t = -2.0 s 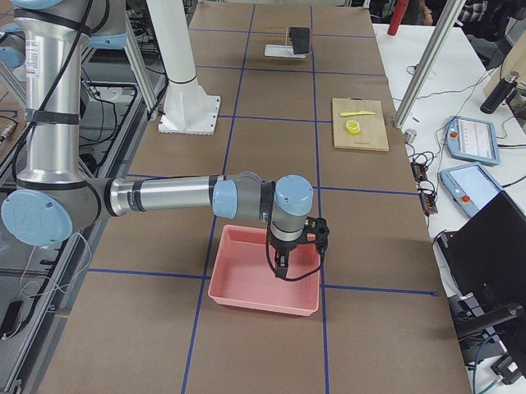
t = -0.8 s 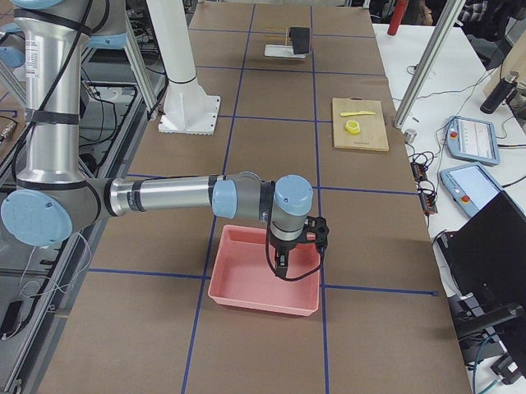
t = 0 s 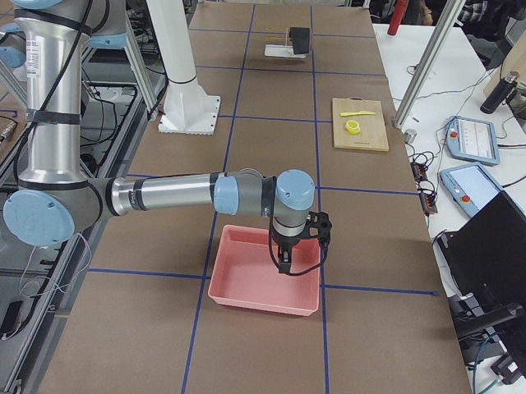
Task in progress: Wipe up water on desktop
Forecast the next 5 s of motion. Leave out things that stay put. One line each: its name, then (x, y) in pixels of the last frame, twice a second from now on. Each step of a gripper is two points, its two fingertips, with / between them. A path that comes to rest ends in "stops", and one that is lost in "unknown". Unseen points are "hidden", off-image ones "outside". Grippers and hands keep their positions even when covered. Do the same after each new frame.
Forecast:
dark grey cloth: (300, 40) (300, 40) (300, 40) (300, 40) (300, 40) (300, 40) (300, 40) (300, 39) (300, 37) (307, 30) (315, 22)
robot's left gripper: outside outside (305, 6)/(306, 12) (304, 16)/(306, 21) (300, 22)/(302, 26) (300, 28)/(301, 31) (299, 30)/(299, 32) (298, 30)/(298, 31) (299, 28)/(299, 29) (302, 24)/(302, 24) (314, 12)/(314, 12)
robot's right gripper: (283, 239)/(283, 268) (286, 231)/(287, 259) (286, 230)/(288, 258) (286, 228)/(287, 256) (287, 225)/(288, 254) (287, 222)/(288, 251) (288, 221)/(289, 249) (288, 221)/(289, 249) (288, 222)/(288, 250) (288, 222)/(289, 250) (294, 210)/(297, 237)

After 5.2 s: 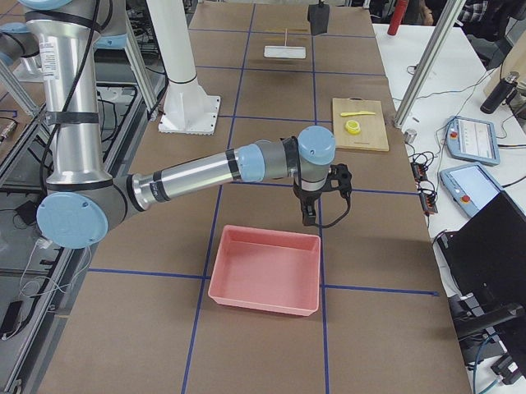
dark grey cloth: (318, 19) (326, 28) (323, 47) (320, 68) (316, 85) (307, 91) (299, 96) (301, 96) stops
robot's left gripper: (319, 8)/(320, 8) (328, 16)/(329, 16) (324, 39)/(324, 39) (324, 61)/(325, 61) (319, 74)/(319, 74) (308, 81)/(309, 81) (301, 84)/(302, 84) stops
robot's right gripper: (302, 194)/(306, 220) (314, 159)/(324, 182) (310, 121)/(325, 139) (294, 93)/(309, 106) (286, 87)/(300, 99) stops

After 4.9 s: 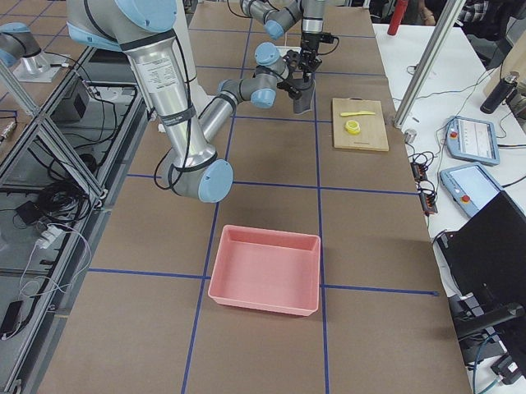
dark grey cloth: (304, 95) (301, 95) (299, 95) (297, 94) (298, 97) (302, 114) (307, 130) (308, 150) (305, 173) (286, 178) (272, 165)
robot's left gripper: (305, 83)/(305, 83) (303, 84)/(303, 84) (302, 84)/(302, 84) (302, 84)/(303, 84) (305, 82)/(306, 83) (306, 61)/(317, 62) (317, 45)/(324, 49) (322, 30)/(325, 36) (317, 19)/(320, 27) stops
robot's right gripper: (287, 90)/(297, 98) (287, 90)/(297, 98) (290, 92)/(295, 97) (290, 91)/(291, 92) (289, 91)/(290, 92) (290, 100)/(290, 100) (299, 118)/(299, 118) (305, 143)/(305, 144) (300, 163)/(300, 163) (283, 167)/(283, 168) (266, 160)/(266, 160)

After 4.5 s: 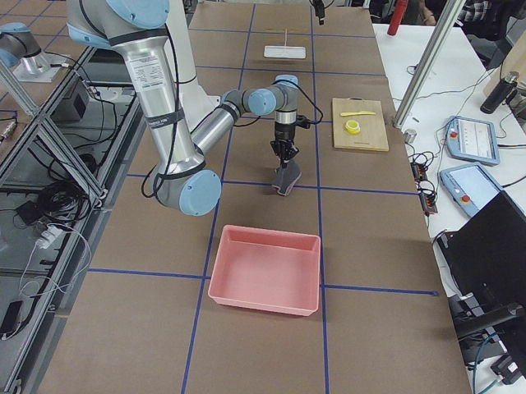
dark grey cloth: (286, 178) (272, 165) (259, 153) (265, 155) (276, 161) (291, 172) (280, 163) (262, 150) (252, 150) (262, 158) (277, 168)
robot's right gripper: (282, 167)/(283, 168) (265, 160)/(266, 160) (252, 142)/(252, 142) (256, 141)/(256, 142) (279, 155)/(279, 156) (292, 165)/(292, 165) (280, 155)/(280, 156) (258, 140)/(258, 141) (246, 140)/(246, 141) (256, 149)/(256, 150) (273, 161)/(273, 161)

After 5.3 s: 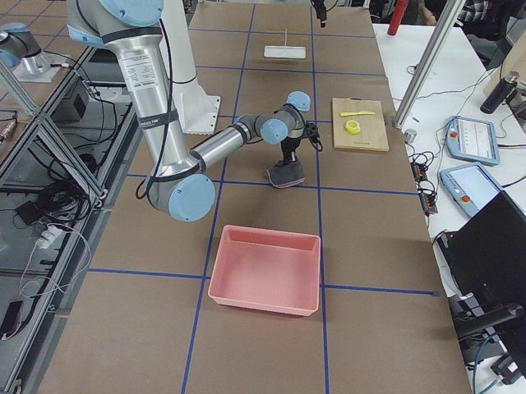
dark grey cloth: (286, 174) (299, 176) (312, 178) (318, 188) (303, 222) (291, 247) (286, 252) (281, 257) stops
robot's left gripper: (318, 20)/(322, 28) (317, 20)/(321, 28) (318, 15)/(322, 24) outside/(318, 3) outside outside outside outside outside stops
robot's right gripper: (284, 163)/(285, 164) (299, 151)/(299, 151) (314, 149)/(314, 150) (318, 177)/(319, 178) (304, 216)/(305, 217) (283, 236)/(284, 239) (286, 228)/(292, 249) (294, 230)/(300, 258) (290, 238)/(290, 268) (301, 232)/(300, 261) (295, 240)/(293, 270)

